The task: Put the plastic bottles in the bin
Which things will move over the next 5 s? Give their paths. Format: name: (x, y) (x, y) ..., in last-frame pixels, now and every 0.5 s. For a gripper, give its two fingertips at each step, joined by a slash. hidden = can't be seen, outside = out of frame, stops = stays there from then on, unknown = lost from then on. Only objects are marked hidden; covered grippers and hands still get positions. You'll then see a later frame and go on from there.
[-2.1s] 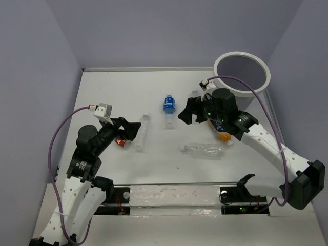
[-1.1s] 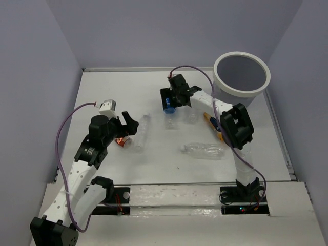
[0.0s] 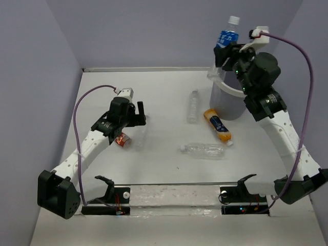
blue-labelled bottle: (224, 49) (241, 67) (236, 94) stops
clear plastic bottle: (143, 133) (143, 133) (146, 125) (156, 101) (199, 64) (235, 64) (231, 84) stops
robot's left gripper: (128, 119)/(145, 118) (132, 120)/(149, 121) (137, 125)/(148, 126) (153, 97)/(163, 97) (201, 40)/(212, 39) (228, 52)/(239, 51) (218, 47)/(238, 48) (123, 106)/(138, 97) (110, 146)/(122, 133) (110, 143)/(120, 130) (115, 138)/(122, 129)
robot's right gripper: (216, 47)/(228, 47) (242, 60)/(259, 64) (230, 55)/(249, 55) (205, 103)/(216, 101) (210, 127)/(211, 127) (212, 134)/(212, 133) (209, 132)/(211, 131) (206, 130)/(208, 129) (194, 125)/(204, 124) (190, 111)/(203, 111) (186, 107)/(200, 107)

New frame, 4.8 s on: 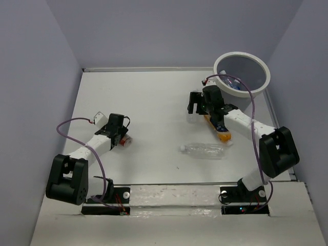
clear plastic bottle: (193, 107) (193, 107) (190, 102) (218, 47) (232, 65) (240, 78) (239, 81) (239, 81) (239, 81) (241, 82) (242, 83)
small red-capped bottle: (120, 137) (120, 136) (124, 132) (129, 119) (153, 98) (177, 81) (201, 77) (209, 79) (226, 65) hidden hidden
robot's left gripper: (115, 139)/(122, 130) (115, 137)/(123, 129) (118, 132)/(126, 124) (123, 121)/(131, 114) (148, 98)/(157, 94) (172, 77)/(183, 75) (198, 76)/(209, 76) (206, 79)/(217, 79) (172, 91)/(189, 92) (190, 132)/(202, 144) (198, 140)/(207, 155)
robot's right gripper: (189, 107)/(203, 107) (186, 108)/(198, 107) (183, 108)/(192, 107) (210, 60)/(223, 61) (239, 70)/(251, 72) (229, 67)/(247, 70) (206, 93)/(216, 88) (207, 91)/(210, 90) (216, 74)/(223, 74) (237, 71)/(254, 76) (231, 81)/(248, 84)

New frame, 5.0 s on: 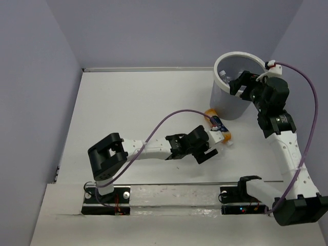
large clear ribbed bottle: (203, 150) (202, 148) (197, 139) (201, 129) (204, 119) (228, 79) (241, 76) (235, 79) (231, 80) stops
orange bottle with navy label: (218, 127) (218, 127) (218, 127) (218, 127) (218, 127) (218, 127) (218, 127) (218, 127) (218, 127) (217, 127) (205, 121)
robot's left gripper: (198, 140)/(207, 155) (194, 145)/(200, 156) (184, 140)/(193, 151) (189, 132)/(200, 142) (190, 125)/(202, 136) (166, 118)/(182, 128) (143, 115)/(160, 122) (135, 117)/(154, 119) (134, 116)/(152, 116) (132, 115)/(150, 115) (127, 114)/(145, 113)
robot's right gripper: (231, 81)/(248, 84) (221, 101)/(234, 103) (215, 113)/(227, 113) (207, 124)/(213, 121) (208, 115)/(211, 114) (230, 60)/(239, 60) (246, 63)/(260, 69) (209, 69)/(225, 69) (203, 118)/(219, 114) (207, 127)/(220, 121) (197, 113)/(206, 110)

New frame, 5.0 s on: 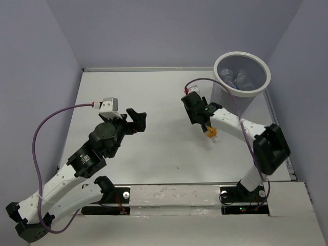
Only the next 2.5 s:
orange bottle with navy label: (204, 122) (261, 44) (250, 57) (238, 75) (236, 78) (236, 78)
robot's left gripper: (127, 114)/(145, 113) (125, 113)/(144, 113) (123, 113)/(141, 112) (123, 113)/(142, 112) (119, 108)/(137, 108) (101, 109)/(118, 107)
robot's right gripper: (198, 117)/(207, 113) (255, 34)/(268, 38) (245, 48)/(259, 52) (249, 49)/(268, 55) (233, 78)/(249, 74) (242, 121)/(259, 108)

